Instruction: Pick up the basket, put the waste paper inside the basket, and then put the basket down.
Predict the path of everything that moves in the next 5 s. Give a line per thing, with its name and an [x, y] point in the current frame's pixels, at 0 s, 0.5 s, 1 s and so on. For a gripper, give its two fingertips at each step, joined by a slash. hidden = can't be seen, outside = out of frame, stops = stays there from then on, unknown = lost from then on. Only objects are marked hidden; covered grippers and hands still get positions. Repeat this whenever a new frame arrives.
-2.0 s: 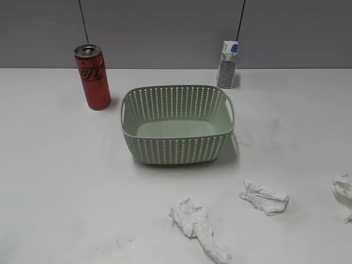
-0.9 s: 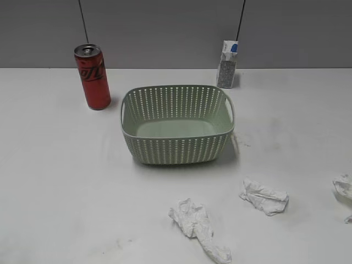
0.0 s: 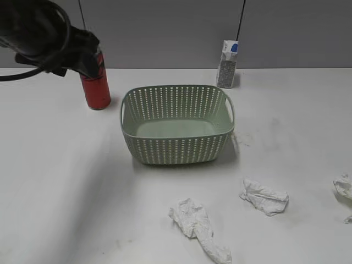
green perforated basket: [178, 124] [178, 124] [178, 124] [176, 125] [166, 127] [156, 129] [147, 125] [144, 124] stops
crumpled white tissue: [346, 195] [346, 195] [346, 195] [346, 195] [346, 195] [346, 195] [347, 195] [335, 168] [235, 58] [167, 131] [163, 134]
robot's left gripper: [69, 72]/[95, 76] [105, 109]/[129, 112] [116, 127]/[134, 128] [128, 131]/[130, 131] [114, 116]/[114, 116] [101, 129]/[102, 129] [95, 126]/[95, 126] stops
robot's right gripper: outside outside outside outside outside outside [351, 205]/outside [347, 199]/[348, 199] [234, 78]/[235, 78] [164, 106]/[193, 97] [264, 172]/[292, 160]

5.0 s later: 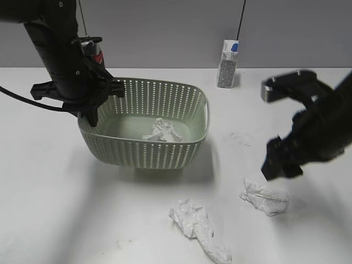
green perforated basket: [144, 123] [145, 122] [145, 121] [146, 120] [147, 119] [148, 117] [148, 116] [148, 116] [148, 116] [150, 115] [161, 107]
crumpled white tissue: [163, 134] [163, 132] [164, 132] [165, 130] [167, 129] [168, 126] [169, 125] [169, 125] [169, 125] [171, 124] [178, 115]
folded white tissue: [265, 197] [263, 196] [240, 170] [172, 76] [141, 127] [141, 126] [142, 125] [142, 125] [142, 125] [144, 124] [154, 118]
long twisted white tissue: [200, 229] [200, 229] [200, 229] [200, 229] [200, 229] [200, 229] [198, 215] [190, 155] [183, 96] [177, 55] [175, 89]
robot's left gripper: [94, 124]/[95, 124] [95, 123]/[95, 123] [96, 123]/[96, 123] [97, 122]/[97, 122] [97, 121]/[97, 121] [98, 119]/[98, 119] [99, 118]/[99, 118] [99, 118]/[99, 118] [99, 118]/[99, 118] [99, 118]/[100, 118] [104, 118]/[104, 118]
robot's right gripper: [264, 172]/[292, 160] [265, 207]/[290, 197] [278, 176]/[278, 175] [203, 47]/[203, 47] [158, 98]/[185, 86] [198, 194]/[223, 181] [200, 234]/[223, 216] [199, 241]/[207, 231] [200, 195]/[201, 195] [165, 61]/[172, 58] [169, 70]/[202, 62]

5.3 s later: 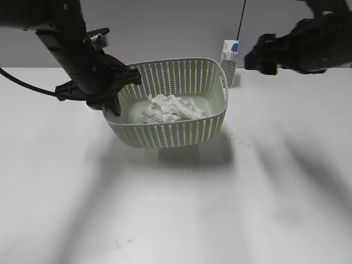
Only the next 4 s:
green perforated basket: [167, 103] [167, 119] stops
crumpled white tissue: [183, 110] [180, 125] stops
folded white tissue: [159, 114] [160, 127] stops
long twisted white tissue: [174, 107] [173, 122] stops
robot's left gripper: [118, 115]/[118, 115] [117, 124]/[130, 122] [84, 96]/[118, 95] outside outside outside outside stops
robot's right gripper: [250, 62]/[282, 62] [325, 79]/outside outside outside outside outside outside outside outside

